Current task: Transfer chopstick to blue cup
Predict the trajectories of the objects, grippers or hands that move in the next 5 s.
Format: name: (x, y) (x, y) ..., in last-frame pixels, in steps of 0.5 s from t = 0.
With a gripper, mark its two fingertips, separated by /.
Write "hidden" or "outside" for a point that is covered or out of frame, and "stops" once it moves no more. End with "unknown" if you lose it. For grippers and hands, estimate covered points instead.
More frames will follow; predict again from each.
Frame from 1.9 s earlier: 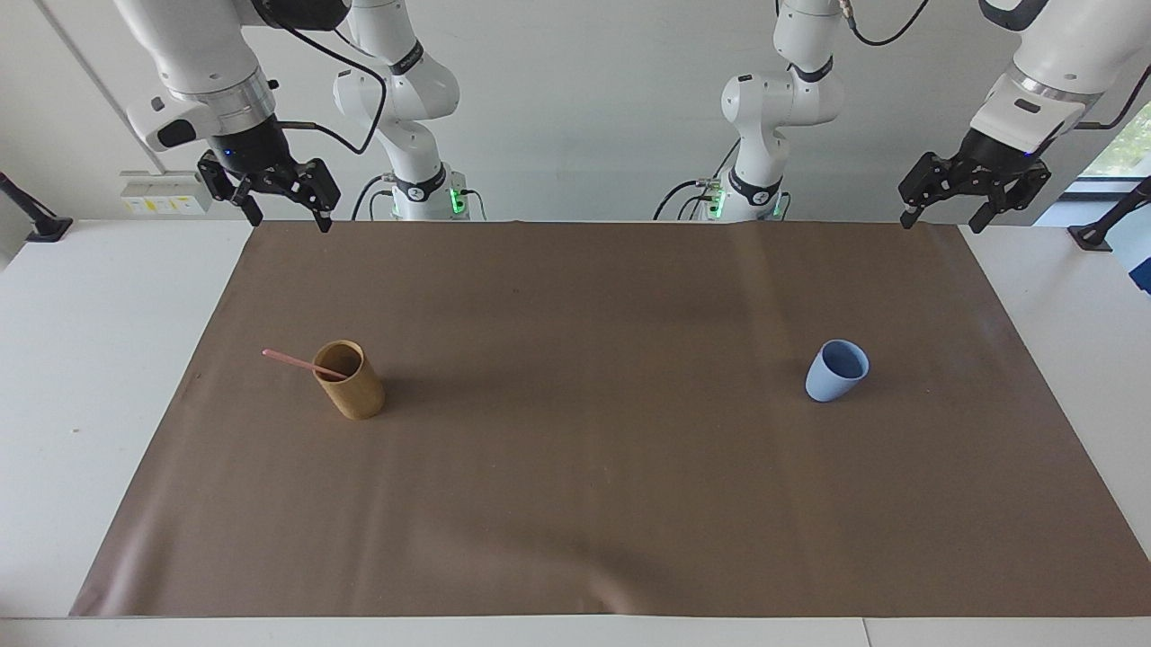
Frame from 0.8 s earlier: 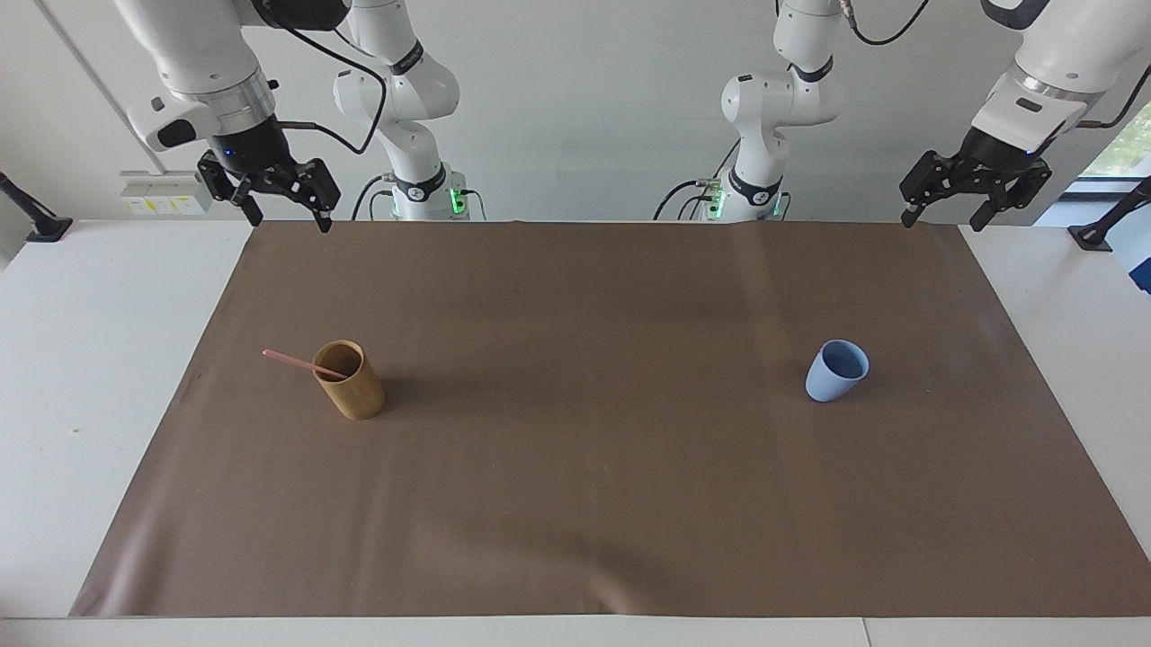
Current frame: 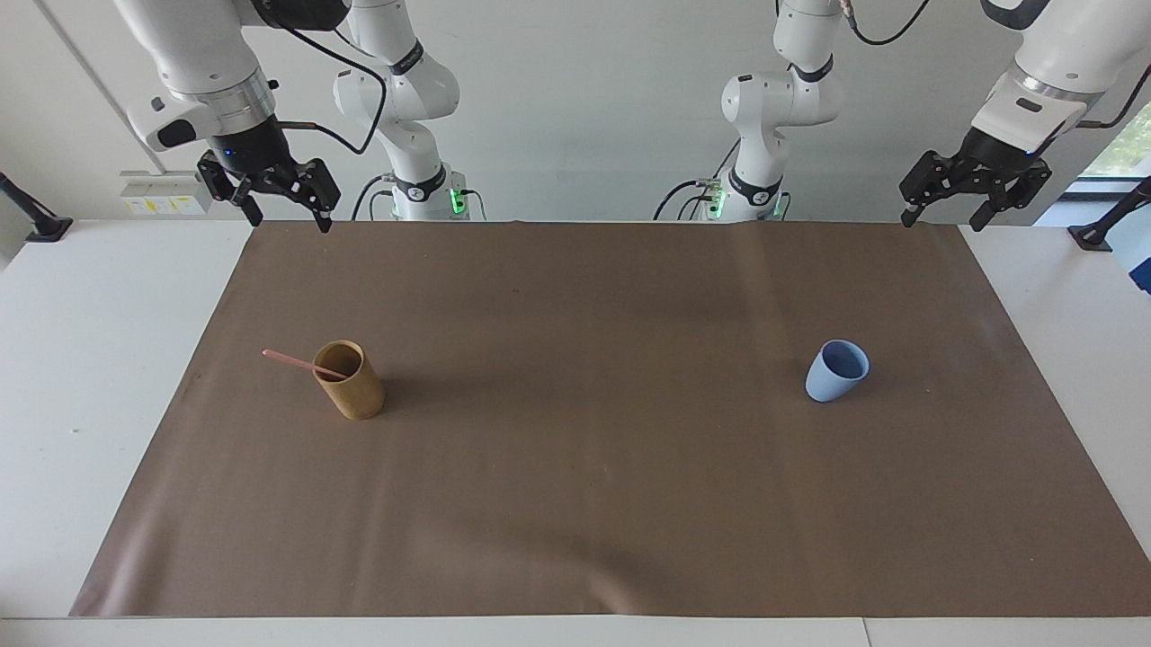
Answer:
robot's left gripper: (912, 222)/(976, 225) (912, 222)/(976, 225) (912, 222)/(976, 225) (912, 222)/(976, 225) (912, 222)/(976, 225) (897, 221)/(963, 226) (895, 229)/(960, 234) (879, 278)/(941, 283) (861, 313)/(920, 317) (859, 344)/(915, 347) (855, 361)/(908, 362)

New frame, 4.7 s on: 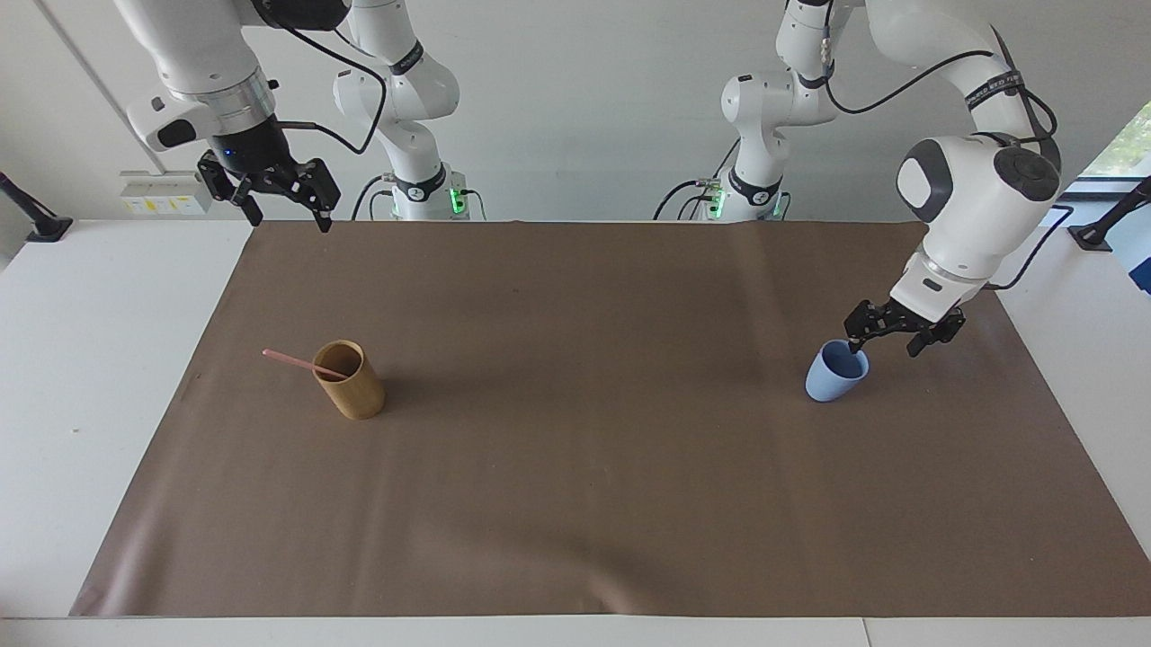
blue cup: (836, 370) (836, 370) (836, 370) (835, 370) (779, 361) (668, 343) (598, 329) stops
robot's left gripper: (857, 351)/(912, 353) (853, 365)/(906, 366) (841, 371)/(888, 372) (855, 374)/(866, 374) (825, 368)/(828, 368) (671, 342)/(674, 343) (604, 326)/(614, 327) (591, 318)/(639, 325) (701, 290)/(756, 294) (872, 269)/(935, 274) (932, 225)/(1000, 229)
robot's right gripper: (260, 222)/(324, 228) (260, 222)/(324, 228) (260, 222)/(324, 228) (260, 222)/(324, 228) (260, 222)/(324, 228) (260, 222)/(324, 228) (260, 222)/(324, 228) (260, 222)/(324, 228) (260, 222)/(324, 228) (259, 222)/(323, 228) (255, 255)/(320, 261)

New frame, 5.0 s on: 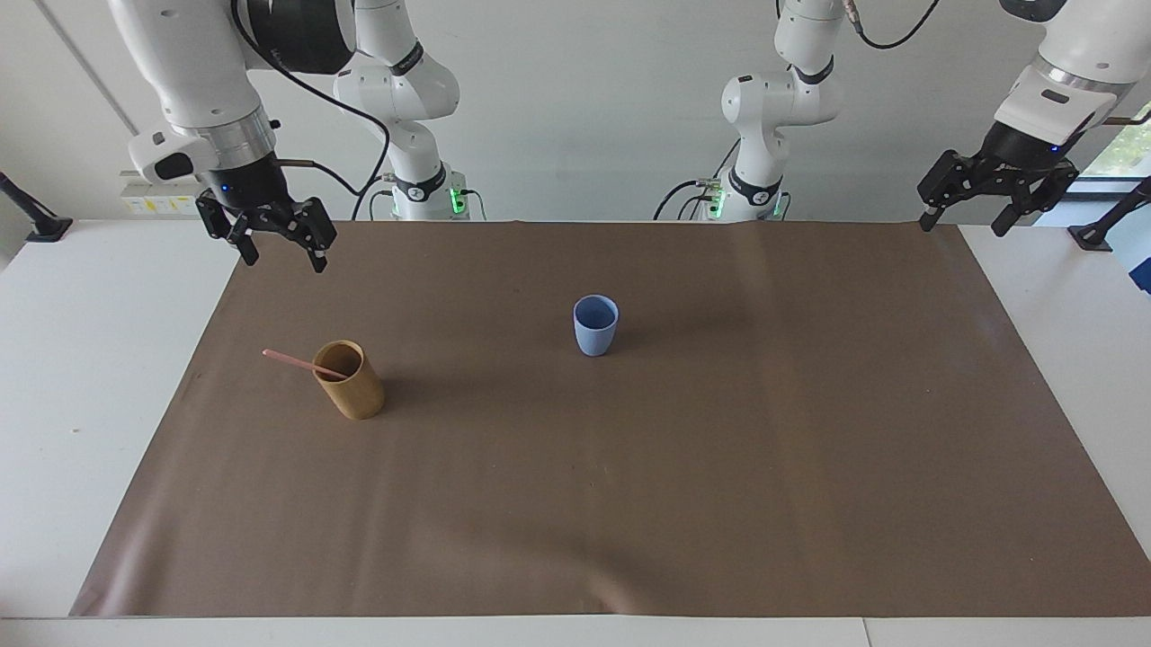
pink chopstick: (308, 365) (308, 365) (308, 365) (308, 365) (308, 365) (308, 364) (308, 361) (306, 357) (295, 326) (309, 284) (380, 258)
wooden cup: (349, 379) (349, 379) (349, 379) (349, 379) (349, 379) (348, 379) (345, 376) (327, 365) stops
robot's left gripper: (931, 226)/(998, 230) (909, 223)/(975, 228) (902, 217)/(966, 222) stops
robot's right gripper: (255, 260)/(319, 266) (256, 322)/(308, 340) (255, 350)/(302, 369) (268, 358)/(293, 369) (268, 360)/(289, 369) (270, 362)/(286, 368) (274, 363)/(281, 366) (273, 359)/(279, 361) (256, 323)/(262, 325) (243, 265)/(249, 266) (359, 243)/(366, 244)

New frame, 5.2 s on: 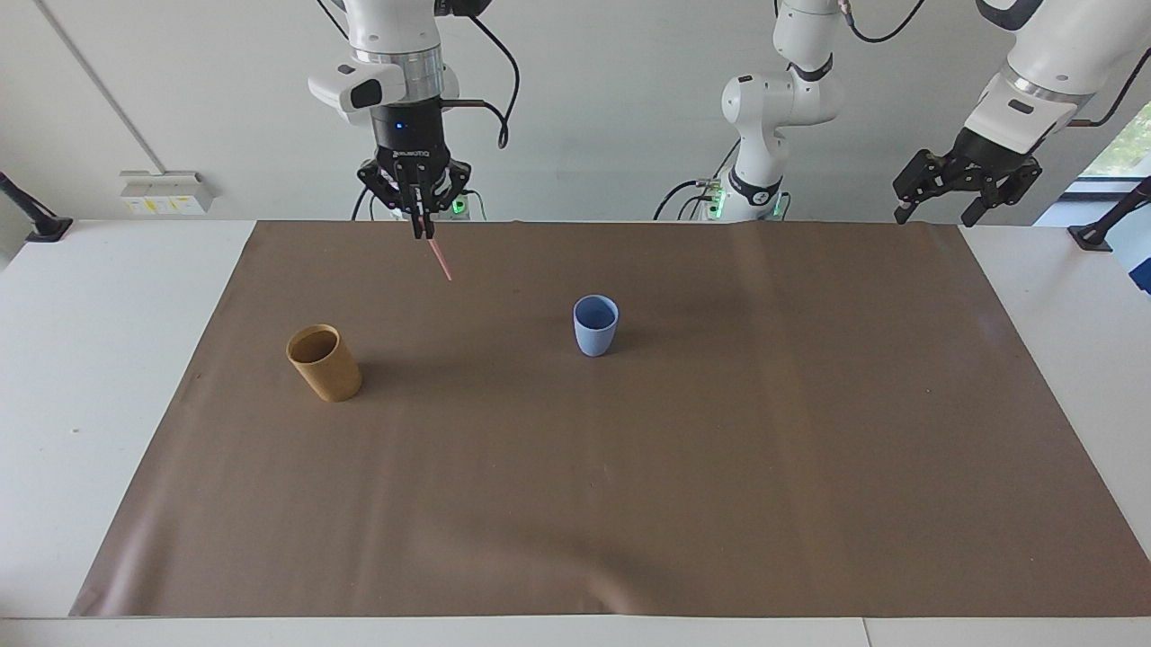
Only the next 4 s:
pink chopstick: (437, 253) (543, 266) (586, 285) (595, 299) (594, 313) (592, 329) stops
robot's right gripper: (418, 236)/(425, 236) (535, 247)/(542, 247) (577, 264)/(583, 264) (591, 280)/(598, 279) (583, 283)/(600, 283) (558, 275)/(618, 276) (457, 259)/(521, 267) (373, 215)/(434, 227) (278, 192)/(336, 206)

